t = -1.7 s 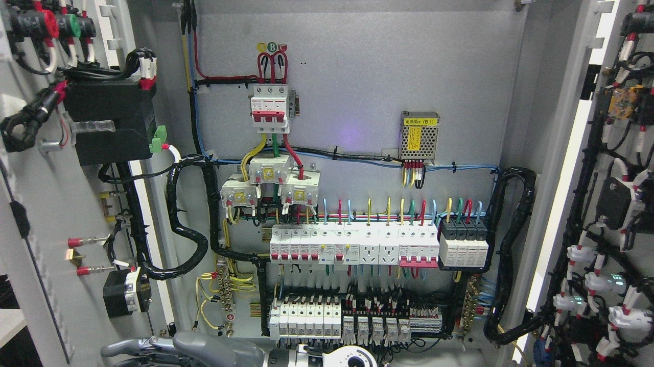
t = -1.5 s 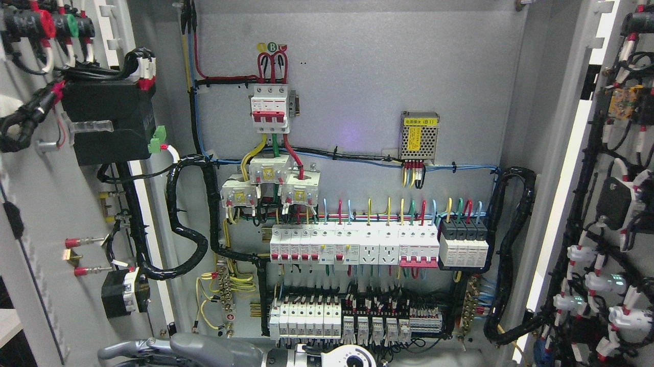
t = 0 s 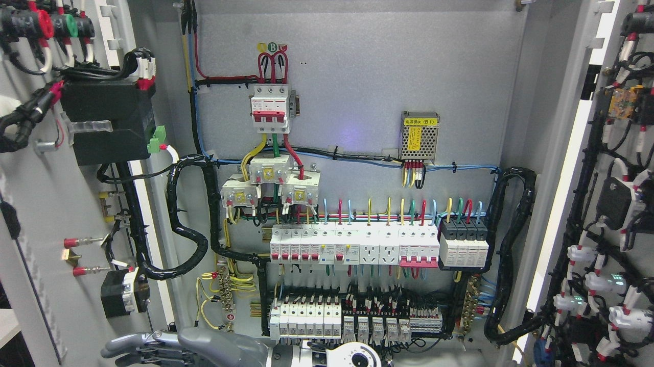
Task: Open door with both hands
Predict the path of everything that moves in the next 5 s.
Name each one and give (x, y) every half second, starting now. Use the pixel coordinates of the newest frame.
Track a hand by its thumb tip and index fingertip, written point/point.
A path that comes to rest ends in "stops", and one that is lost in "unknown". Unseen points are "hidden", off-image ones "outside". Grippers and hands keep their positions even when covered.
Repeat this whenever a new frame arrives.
right robot hand: (180, 334)/(102, 353) (213, 323)/(141, 336) (247, 313)/(181, 319) (280, 304)/(221, 304) (303, 318)/(253, 311) (325, 335)/(284, 320) (344, 356)/(311, 335) (362, 366)/(332, 344) (381, 366)/(353, 346) (395, 366)/(368, 348) (420, 366)/(388, 344)

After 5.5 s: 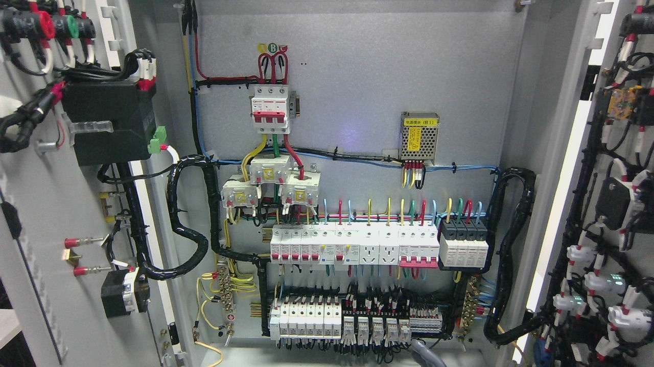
right robot hand: (443, 366)/(412, 345) (459, 366)/(428, 345) (470, 366)/(441, 347) (474, 366)/(446, 352) (497, 366)/(468, 346) (522, 366)/(492, 340) (540, 366)/(508, 336) (543, 366)/(512, 338) (545, 366)/(515, 340) (548, 366)/(519, 342) (565, 366)/(537, 341)

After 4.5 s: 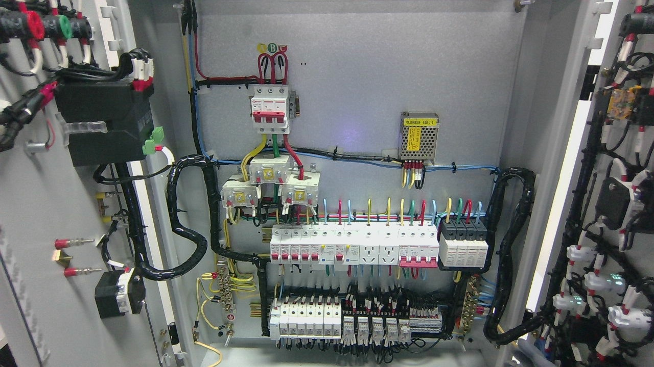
grey cabinet door with black meter and green terminals: (71, 187) (68, 189) (66, 191) (65, 192) (64, 193) (63, 195) stops
left robot hand: outside outside outside outside (67, 366)/(83, 358) (33, 366)/(53, 353) (5, 364)/(17, 348) outside outside outside outside
right robot hand: (548, 366)/(519, 342) (566, 366)/(538, 341) (582, 366)/(553, 340) (599, 366)/(570, 338) (620, 364)/(588, 335) (640, 363)/(608, 335) (651, 360)/(630, 335) outside outside outside outside

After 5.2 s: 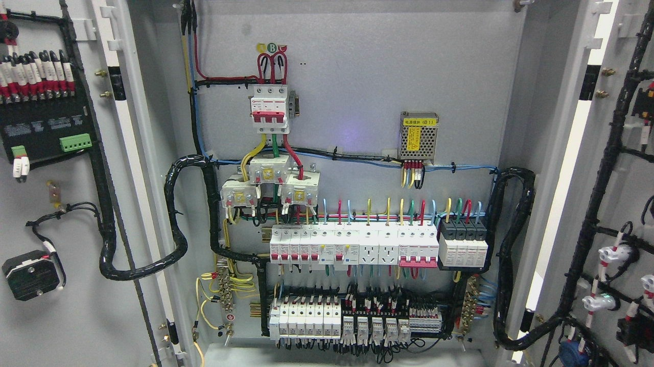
left robot hand: outside outside outside outside outside outside outside outside outside (0, 337)/(20, 320) (24, 363)/(54, 339)

